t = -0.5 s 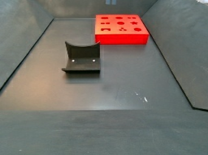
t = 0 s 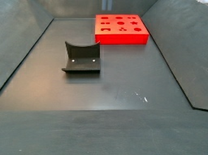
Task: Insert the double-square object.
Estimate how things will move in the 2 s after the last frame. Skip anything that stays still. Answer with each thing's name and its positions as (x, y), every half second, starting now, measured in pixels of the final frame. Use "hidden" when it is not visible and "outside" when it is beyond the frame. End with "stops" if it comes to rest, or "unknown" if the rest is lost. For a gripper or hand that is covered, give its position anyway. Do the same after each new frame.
blue-grey double-square peg: (107, 5) (102, 8) (104, 10) (107, 10) (106, 11)

